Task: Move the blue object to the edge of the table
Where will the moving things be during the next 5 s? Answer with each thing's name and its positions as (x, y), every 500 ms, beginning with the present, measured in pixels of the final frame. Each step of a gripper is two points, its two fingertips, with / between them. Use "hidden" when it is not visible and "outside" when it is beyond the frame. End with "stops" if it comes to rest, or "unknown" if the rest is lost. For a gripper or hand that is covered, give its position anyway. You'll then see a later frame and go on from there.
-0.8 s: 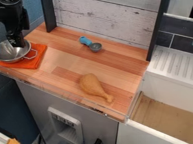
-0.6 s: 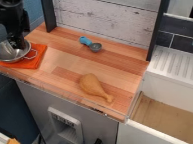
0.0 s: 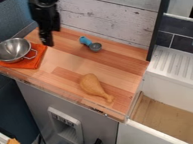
blue-handled measuring spoon: (90, 44) (90, 44) (90, 44) (90, 44) (90, 42) (89, 34) (70, 32) (52, 46) (45, 59) (44, 69) (47, 75)
black robot gripper: (49, 45)/(57, 30) (70, 44)/(78, 31) (79, 48)/(87, 37) (83, 51)/(92, 42) (84, 48)/(90, 40) (84, 39)/(89, 32) (66, 39)/(72, 30) (48, 53)/(54, 44) (40, 66)/(47, 57) (39, 76)/(46, 67) (39, 81)/(48, 71)

